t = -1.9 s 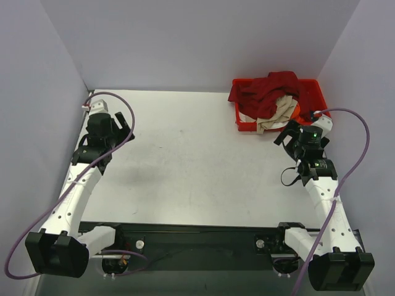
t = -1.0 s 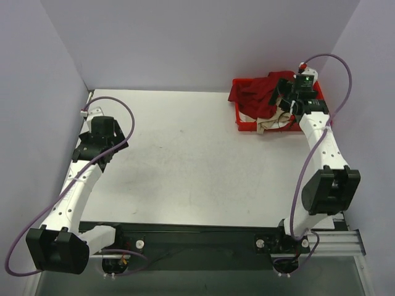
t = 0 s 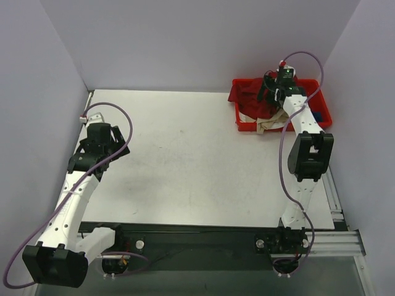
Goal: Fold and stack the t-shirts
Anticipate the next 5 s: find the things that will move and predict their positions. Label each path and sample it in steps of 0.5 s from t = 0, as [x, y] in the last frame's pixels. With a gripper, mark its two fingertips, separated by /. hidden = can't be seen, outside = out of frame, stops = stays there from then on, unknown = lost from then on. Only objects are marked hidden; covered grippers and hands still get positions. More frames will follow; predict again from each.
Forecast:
dark red t-shirt: [268, 94] [265, 91] [248, 73] [227, 89] [204, 146] [194, 170] stops
robot's left gripper: [104, 155]/[123, 147] [106, 157]/[125, 149] [107, 155]/[126, 147] [108, 150]/[127, 142] [111, 150]/[128, 144] [134, 175]/[149, 171] [136, 192]/[149, 188] [137, 191]/[149, 187] [141, 187]/[147, 185] [149, 183]/[149, 183] [141, 182]/[141, 182]
robot's right gripper: [259, 98]/[276, 103] [262, 89]/[264, 89] [258, 39]/[260, 39] [220, 23]/[223, 23] [227, 107]/[247, 113] [234, 155]/[254, 160] [226, 159]/[245, 163] [227, 159]/[245, 164] [227, 160]/[246, 164] [201, 156]/[217, 155] [171, 174]/[183, 169]

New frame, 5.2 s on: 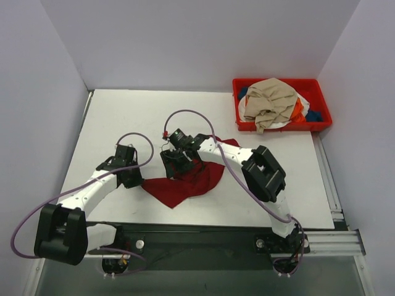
dark red t-shirt: [193, 170] [192, 170] [191, 167] [190, 162] [188, 163] [188, 163] [188, 163] [191, 159] [189, 134] [191, 127] [197, 156]
robot's left gripper: [142, 184]/[142, 184] [142, 183]/[142, 183] [136, 162]/[136, 162] [135, 179]/[135, 179] [134, 185]/[134, 185] [135, 186]/[135, 186] [135, 186]/[135, 186] [135, 178]/[135, 178] [114, 102]/[114, 102] [59, 81]/[59, 81] [96, 125]/[96, 125]
robot's right gripper: [169, 177]/[180, 172] [177, 174]/[180, 172] [196, 136]/[197, 136] [169, 150]/[174, 149] [161, 161]/[171, 158] [164, 163]/[171, 160] [169, 159]/[170, 158] [202, 131]/[204, 131] [244, 89]/[246, 89] [298, 70]/[301, 71] [269, 87]/[289, 89]

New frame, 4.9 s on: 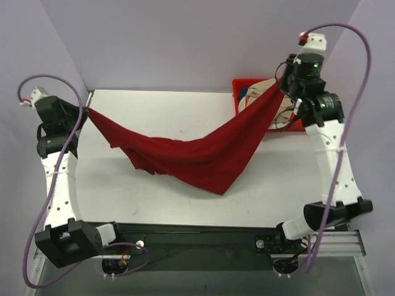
dark red t-shirt: [197, 150] [197, 170] [197, 174] [194, 168] [192, 157] [193, 155] [193, 155] [193, 155] [193, 155] [180, 139] [183, 105]
robot's left gripper: [85, 108]/[85, 108] [107, 137]/[107, 137] [111, 144]/[111, 144] [115, 153]/[115, 153] [116, 155]/[116, 155] [116, 154]/[116, 154] [116, 153]/[116, 153] [115, 153]/[115, 153] [115, 153]/[115, 153] [101, 106]/[101, 106] [62, 55]/[62, 55]
robot's right gripper: [287, 75]/[294, 76] [239, 142]/[256, 143] [209, 187]/[224, 185] [205, 178]/[220, 176] [207, 146]/[222, 145] [223, 177]/[238, 175] [224, 186]/[235, 186] [225, 191]/[236, 190] [227, 190]/[229, 190] [232, 110]/[234, 110] [258, 70]/[261, 70]

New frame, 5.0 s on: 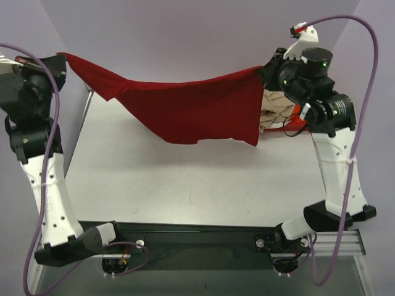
dark red t-shirt: [183, 105] [176, 107] [166, 114] [133, 72] [141, 117] [183, 175] [190, 199] [190, 200] [191, 194] [188, 175] [188, 175]
robot's left gripper: [62, 55]/[62, 55] [39, 27]/[39, 27] [80, 32]/[80, 32] [5, 6]/[5, 6] outside [117, 96]/[130, 85] [125, 118]/[141, 108] [146, 165]/[161, 156] [152, 157]/[166, 148] [155, 128]/[170, 121] [145, 117]/[161, 111]
robot's right gripper: [258, 70]/[261, 70] [259, 45]/[262, 44] [236, 54]/[238, 54] [259, 30]/[262, 29] [270, 23]/[273, 22] [230, 91]/[252, 92] [221, 113]/[243, 113] [216, 157]/[237, 159] [216, 156]/[235, 160] [214, 136]/[232, 140] [216, 125]/[236, 127]

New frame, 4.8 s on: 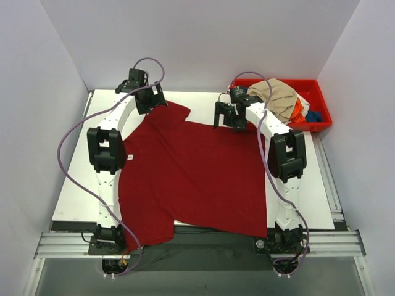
dark red t-shirt: [188, 175] [188, 175] [186, 171] [184, 159] [185, 151] stops
robot's left gripper: [152, 111]/[167, 105] [141, 151]/[158, 145] [137, 167]/[152, 159] [141, 147]/[155, 139] [144, 132]/[158, 126] [114, 130]/[133, 122] [103, 185]/[119, 172] [110, 200]/[120, 191] [114, 197]/[118, 192] [117, 190]/[117, 190] [120, 188]/[120, 188]
robot's right gripper: [214, 128]/[233, 130] [214, 149]/[235, 150] [215, 171]/[235, 174] [217, 152]/[236, 158] [217, 144]/[235, 149] [217, 138]/[237, 143] [219, 145]/[239, 150] [222, 147]/[242, 152] [223, 150]/[243, 155] [232, 178]/[253, 182] [241, 200]/[259, 204]

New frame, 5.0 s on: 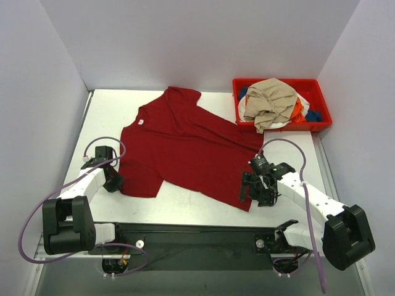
robot's left gripper: [120, 188]/[120, 188] [120, 188]/[120, 188] [120, 188]/[120, 188] [118, 189]/[118, 189] [118, 189]/[118, 189] [119, 189]/[119, 189] [112, 185]/[112, 185] [102, 186]/[102, 186] [110, 176]/[110, 176] [126, 142]/[126, 142] [134, 122]/[134, 122]
robot's right gripper: [241, 200]/[258, 205] [244, 210]/[256, 213] [247, 211]/[253, 213] [247, 212]/[249, 212] [241, 205]/[251, 206] [243, 207]/[249, 208] [245, 213]/[247, 213] [244, 221]/[246, 221] [243, 214]/[245, 215] [247, 194]/[249, 195] [252, 182]/[254, 183]

